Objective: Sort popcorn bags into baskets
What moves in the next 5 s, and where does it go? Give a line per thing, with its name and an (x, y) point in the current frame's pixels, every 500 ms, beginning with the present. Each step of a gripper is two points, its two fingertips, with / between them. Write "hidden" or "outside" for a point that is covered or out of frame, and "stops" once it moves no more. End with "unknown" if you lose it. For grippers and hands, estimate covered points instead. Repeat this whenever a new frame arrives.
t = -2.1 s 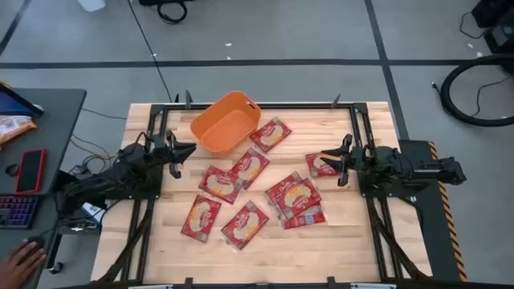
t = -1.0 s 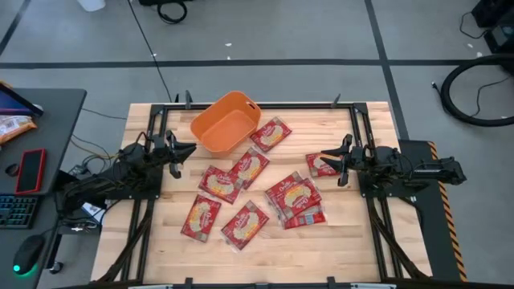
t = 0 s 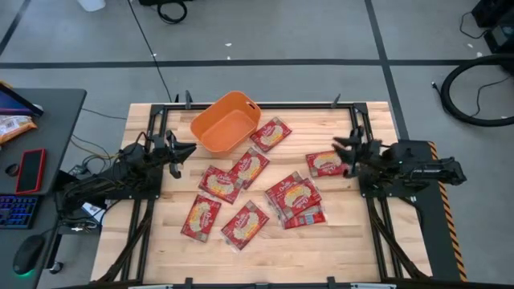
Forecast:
red popcorn bag: (327, 164) (327, 164) (327, 164) (327, 164) (327, 164) (327, 164) (321, 164) (301, 157) (264, 139) (233, 126) (229, 127)
right gripper: (333, 138)/(332, 145) (320, 147)/(320, 153) (310, 145)/(308, 152) (315, 154)/(312, 164) (319, 159)/(316, 169) (324, 163)/(321, 173) (320, 166)/(318, 173) (301, 161)/(300, 165) (269, 145)/(268, 149) (242, 131)/(241, 136) (236, 130)/(238, 136)

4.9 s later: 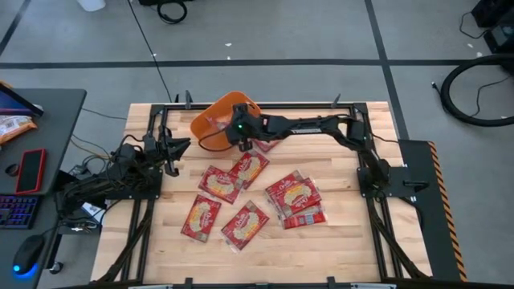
red popcorn bag: (271, 135) (271, 135) (271, 135) (271, 135) (270, 135) (268, 136) (267, 137) (257, 141) (235, 138) (224, 129) (227, 126)
right gripper: (234, 129)/(237, 135) (240, 132)/(243, 143) (251, 134)/(255, 144) (262, 135)/(268, 145) (270, 136)/(275, 146) (271, 138)/(275, 144) (272, 140)/(274, 143) (265, 144)/(267, 147) (244, 141)/(246, 144) (231, 132)/(234, 138) (236, 146)/(241, 155)

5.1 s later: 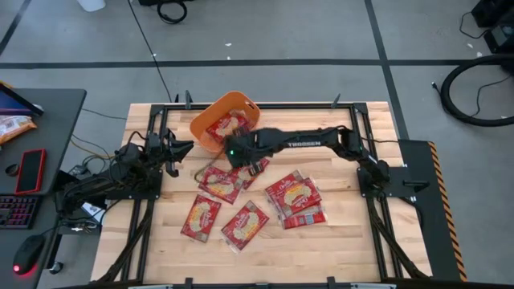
red popcorn bag: (248, 168) (248, 168) (248, 168) (249, 161) (251, 153) (248, 144) (239, 136) (230, 128) (226, 125) stops
left gripper: (194, 140)/(194, 145) (194, 144)/(194, 149) (194, 144)/(194, 149) (194, 144)/(194, 149) (194, 144)/(194, 149) (194, 144)/(194, 149) (194, 144)/(194, 149) (194, 144)/(194, 149) (190, 142)/(190, 147) (183, 137)/(183, 142) (177, 132)/(177, 137)
right gripper: (238, 150)/(243, 160) (248, 174)/(255, 184) (252, 175)/(258, 184) (254, 169)/(258, 176) (254, 161)/(257, 165) (254, 155)/(256, 159) (253, 153)/(256, 160) (252, 151)/(256, 160) (267, 172)/(271, 183) (288, 199)/(293, 209) (298, 207)/(303, 216)

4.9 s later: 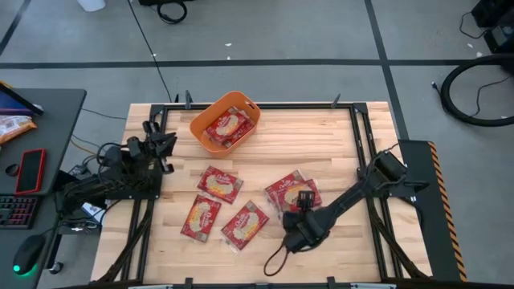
red popcorn bag: (299, 197) (299, 197) (296, 191) (297, 189) (272, 161) (247, 132) (230, 124) stops
right gripper: (297, 208)/(303, 217) (300, 205)/(305, 213) (299, 201)/(301, 204) (298, 198)/(300, 201) (275, 170)/(278, 173) (252, 141)/(255, 144) (238, 130)/(242, 134) (238, 138)/(243, 147) (239, 163)/(242, 175) (241, 178)/(240, 191) (241, 180)/(237, 192)

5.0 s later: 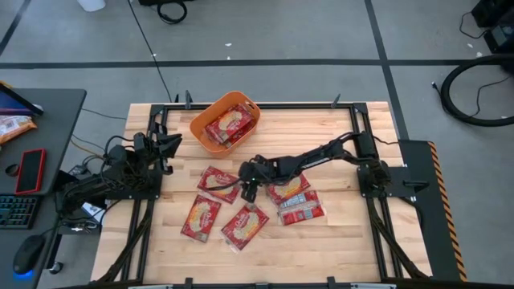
red popcorn bag: (221, 185) (220, 185) (220, 184) (226, 173) (232, 157) (230, 138) (227, 127) stops
left gripper: (182, 134)/(182, 139) (182, 134)/(182, 139) (182, 134)/(182, 139) (182, 134)/(182, 139) (182, 134)/(182, 139) (182, 134)/(182, 139) (182, 134)/(182, 139) (183, 134)/(183, 139) (183, 134)/(183, 139) (184, 136)/(184, 141) (188, 146)/(188, 150)
right gripper: (241, 180)/(237, 192) (239, 182)/(235, 192) (236, 184)/(234, 190) (241, 174)/(240, 177) (248, 155)/(247, 158) (247, 134)/(247, 137) (242, 121)/(242, 126) (236, 122)/(237, 128) (230, 122)/(231, 131) (225, 129)/(226, 140) (220, 164)/(223, 175)

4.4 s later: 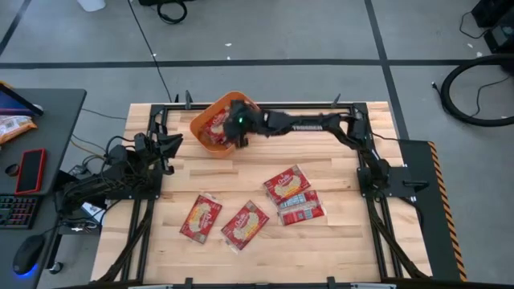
red popcorn bag: (201, 218) (201, 218) (201, 218) (201, 218) (201, 218) (201, 218) (201, 216) (201, 213) (215, 198) (227, 174) (229, 151)
left gripper: (183, 134)/(183, 139) (187, 144)/(187, 148) (192, 153)/(191, 158) (194, 159)/(192, 164) stops
right gripper: (226, 122)/(226, 132) (221, 157)/(223, 168) (216, 191)/(220, 203) (212, 215)/(218, 227) (211, 217)/(217, 230) (210, 218)/(217, 230) (210, 217)/(216, 225) (211, 214)/(214, 219) (224, 201)/(226, 204) (236, 177)/(238, 181) (238, 155)/(239, 158)

